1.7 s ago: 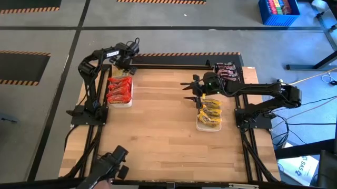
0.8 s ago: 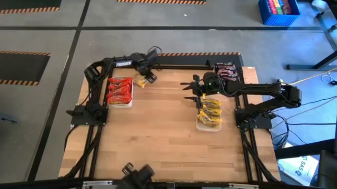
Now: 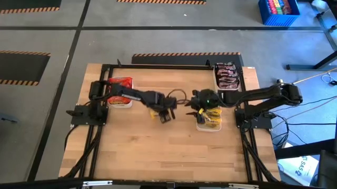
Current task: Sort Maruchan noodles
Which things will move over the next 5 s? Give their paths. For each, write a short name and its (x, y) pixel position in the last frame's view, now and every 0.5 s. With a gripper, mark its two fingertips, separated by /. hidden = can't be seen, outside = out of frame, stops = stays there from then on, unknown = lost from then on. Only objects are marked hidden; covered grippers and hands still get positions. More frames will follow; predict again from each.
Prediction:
yellow Maruchan noodle packet: (157, 111) (156, 115) (156, 113) (156, 113) (156, 113) (155, 116) (155, 121) (155, 123) (158, 115) (167, 100) (173, 91)
robot's left gripper: (164, 108)/(165, 112) (155, 99)/(157, 104) (155, 94)/(157, 100) (155, 97)/(156, 102) (155, 97)/(157, 104) (155, 104)/(156, 111) (154, 115)/(155, 119) (155, 118)/(155, 118) (157, 111)/(157, 112) (163, 94)/(163, 94) (166, 89)/(166, 89)
robot's right gripper: (186, 114)/(185, 107) (184, 120)/(183, 113) (184, 122)/(183, 111) (183, 124)/(181, 113) (182, 125)/(181, 114) (181, 124)/(180, 114) (181, 124)/(179, 114) (181, 124)/(179, 114) (183, 120)/(182, 109) (183, 111)/(184, 100) (174, 105)/(177, 94)

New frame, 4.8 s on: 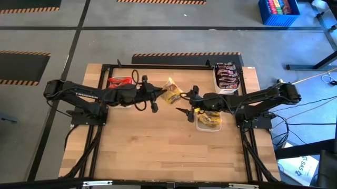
yellow Maruchan noodle packet: (172, 91) (174, 90) (176, 93) (177, 96) (180, 98) (189, 98) (199, 98) (213, 115) (219, 124) stops
robot's left gripper: (166, 89)/(166, 90) (168, 89)/(168, 90) (169, 92)/(169, 93) (166, 93)/(167, 98) (156, 95)/(158, 101) (153, 101)/(155, 108) (153, 104)/(154, 110) (154, 107)/(156, 113) stops
robot's right gripper: (176, 107)/(179, 96) (171, 103)/(174, 91) (171, 100)/(173, 92) (172, 101)/(172, 96) (176, 101)/(177, 96) (186, 102)/(186, 98) (199, 103)/(200, 98) (218, 119)/(218, 115) (220, 131)/(220, 127) (218, 130)/(218, 126) (214, 127)/(214, 123)

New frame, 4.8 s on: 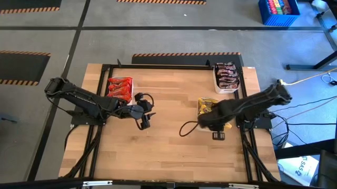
yellow Maruchan noodle packet: (220, 123) (218, 123) (217, 124) (214, 124) (213, 124) (209, 124) stops
robot's left gripper: (154, 106)/(156, 113) (154, 106)/(156, 113) (154, 106)/(156, 113) (153, 104)/(155, 110) (153, 104)/(155, 110) (153, 104)/(155, 110) (153, 104)/(155, 110) (155, 107)/(155, 113) (158, 113)/(157, 115) (145, 108)/(145, 108) (138, 104)/(138, 104)
robot's right gripper: (215, 128)/(215, 124) (214, 128)/(214, 124) (213, 127)/(213, 123) (210, 128)/(210, 124) (208, 128)/(208, 124) (206, 127)/(205, 123) (205, 128)/(205, 119) (200, 120)/(199, 111) (201, 116)/(200, 110) (207, 110)/(207, 109) (208, 112)/(208, 112)

